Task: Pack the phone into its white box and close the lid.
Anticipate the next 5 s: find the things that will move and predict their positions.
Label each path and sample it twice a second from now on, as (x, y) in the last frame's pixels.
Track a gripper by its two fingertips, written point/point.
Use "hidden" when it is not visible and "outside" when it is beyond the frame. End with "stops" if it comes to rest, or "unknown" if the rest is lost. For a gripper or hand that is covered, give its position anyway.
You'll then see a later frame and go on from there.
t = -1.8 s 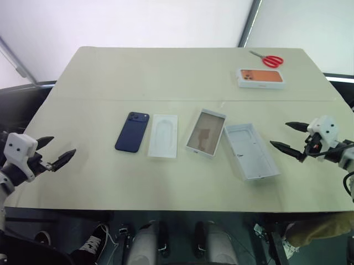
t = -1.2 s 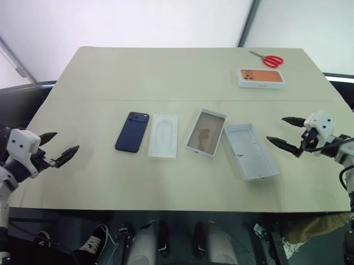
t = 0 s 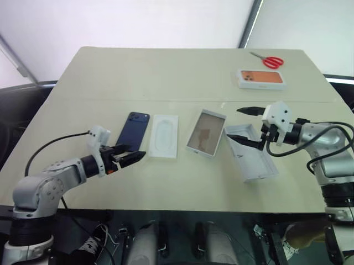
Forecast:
white insert tray: (164, 136) (164, 136) (164, 136) (169, 134) (165, 128) (161, 116) (166, 110) (171, 116) (183, 128) (186, 137) (173, 130)
white box base with brown interior: (206, 133) (206, 133) (206, 133) (206, 133) (206, 133) (209, 133) (194, 139) (186, 141) stops
left gripper: (132, 146)/(146, 152) (150, 145)/(158, 147) (165, 143)/(169, 142) (162, 146)/(164, 145) (156, 142)/(158, 141) (153, 132)/(154, 131) (157, 126)/(159, 125) (161, 131)/(163, 130) (173, 141)/(174, 140) (176, 147)/(178, 146) (170, 136)/(174, 135)
right gripper: (236, 110)/(226, 135) (236, 112)/(226, 136) (236, 113)/(226, 136) (237, 113)/(226, 136) (218, 126)/(209, 148) (204, 143)/(200, 152) (191, 156)/(189, 160) (192, 147)/(190, 163) (221, 132)/(215, 149) (227, 127)/(220, 144) (218, 121)/(210, 138)

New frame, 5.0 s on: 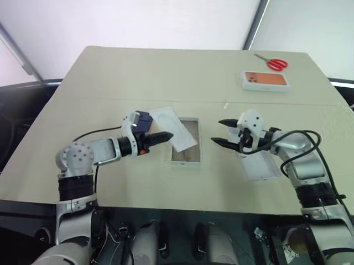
white insert tray: (173, 130) (172, 131) (171, 131) (169, 134) (167, 137) (167, 137) (167, 137) (166, 136) (165, 134) (167, 133) (173, 132)
left gripper: (170, 136)/(174, 135) (165, 135)/(168, 134) (163, 136)/(165, 135) (163, 136)/(166, 135) (162, 130)/(165, 129) (160, 125)/(163, 123) (159, 129)/(162, 128) (158, 133)/(160, 131) (158, 135)/(160, 133) (159, 133)/(161, 132) (164, 131)/(166, 130)
right gripper: (218, 121)/(210, 138) (195, 121)/(192, 127) (178, 128)/(178, 130) (178, 137)/(179, 139) (180, 143)/(181, 144) (178, 145)/(180, 146) (178, 144)/(179, 145) (177, 142)/(178, 143) (177, 140)/(178, 141) (177, 134)/(178, 135) (181, 122)/(181, 124)

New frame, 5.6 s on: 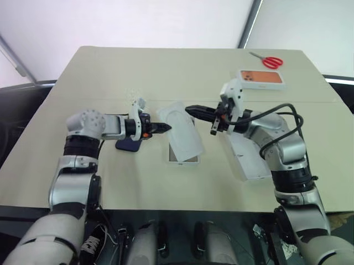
white insert tray: (180, 131) (184, 131) (184, 132) (183, 132) (183, 134) (185, 139) (185, 139) (180, 140) (179, 141) (182, 140) (185, 140)
left gripper: (170, 128)/(172, 128) (176, 126)/(178, 125) (167, 117)/(169, 116) (149, 111)/(159, 115) (145, 109)/(157, 114) (143, 111)/(156, 115) (144, 111)/(157, 115) (144, 112)/(158, 116) (144, 115)/(158, 119) (140, 116)/(153, 120) (131, 116)/(144, 119)
right gripper: (185, 108)/(185, 110) (184, 109)/(185, 111) (188, 113)/(188, 114) (185, 131)/(185, 132) (181, 144)/(182, 145) (178, 151)/(178, 152) (178, 143)/(178, 145) (170, 145)/(171, 146) (177, 140)/(178, 142) (183, 138)/(183, 139) (184, 139)/(185, 140)

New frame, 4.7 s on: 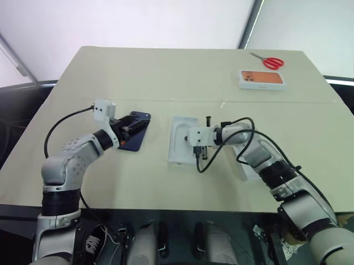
left gripper: (137, 115)/(150, 120) (127, 117)/(140, 119) (113, 121)/(116, 121) (123, 130)/(128, 127) (126, 133)/(132, 131) (133, 135)/(139, 132) (136, 135)/(141, 133) (136, 135)/(139, 133) (137, 135)/(140, 133) (139, 136)/(142, 134) (141, 136)/(144, 133)
right gripper: (184, 138)/(185, 139) (184, 140)/(185, 141) (150, 123)/(150, 124) (149, 134)/(149, 135) (142, 139)/(143, 140) (144, 140)/(145, 141) (145, 140)/(145, 141) (151, 139)/(150, 144) (160, 137)/(158, 148) (175, 143)/(173, 161) (177, 147)/(174, 161)

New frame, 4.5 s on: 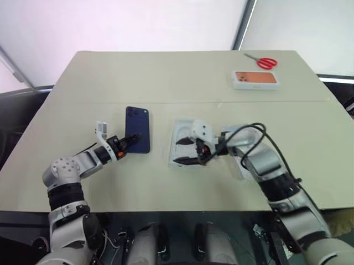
dark blue phone: (137, 130) (139, 129) (141, 128) (142, 126) (146, 122) (160, 130) (167, 134) (170, 137) (170, 138) (169, 138) (179, 139)
white insert tray: (186, 141) (185, 140) (184, 140) (180, 139) (169, 139) (169, 139) (169, 139) (169, 139) (169, 139) (169, 139) (179, 139)
white box base with brown interior: (186, 142) (185, 142) (184, 141) (180, 140) (169, 140) (169, 140) (169, 140) (169, 140) (169, 140) (169, 140) (179, 141)
left gripper: (139, 136)/(142, 134) (141, 136)/(144, 133) (143, 135)/(146, 133) (145, 133)/(147, 131) (149, 129)/(151, 127) (162, 137)/(164, 135) (168, 138)/(171, 135) (170, 136)/(175, 132) (161, 137)/(165, 134) (153, 137)/(155, 136) (163, 140)/(165, 139)
right gripper: (175, 143)/(173, 161) (177, 147)/(174, 161) (179, 152)/(176, 161) (177, 154)/(175, 163) (167, 150)/(165, 165) (181, 139)/(178, 155) (203, 132)/(198, 147) (201, 131)/(196, 145) (196, 134)/(193, 142) (191, 137)/(191, 140) (197, 139)/(197, 141)

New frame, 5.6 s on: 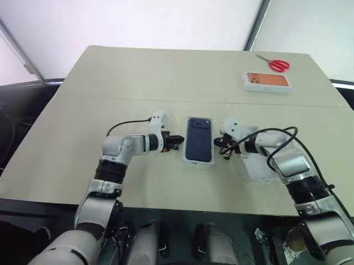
white box lid: (257, 153) (257, 153) (258, 151) (260, 150) (259, 149) (259, 149) (259, 148) (253, 142) (233, 113) (189, 106) (174, 123)
left gripper: (183, 140)/(185, 139) (185, 139)/(187, 138) (176, 138)/(179, 137) (164, 130)/(170, 133) (162, 130)/(172, 145) (162, 128)/(173, 147) (163, 125)/(174, 146) (163, 125)/(175, 145) (159, 122)/(172, 140) (149, 115)/(164, 128) (143, 113)/(159, 125)
right gripper: (213, 140)/(213, 142) (216, 139)/(216, 141) (220, 132)/(220, 134) (229, 121)/(224, 128) (252, 131)/(236, 141) (250, 142)/(233, 147) (242, 150)/(228, 151) (237, 146)/(234, 148) (219, 114)/(218, 112) (183, 103)/(181, 100) (169, 117)/(168, 115)

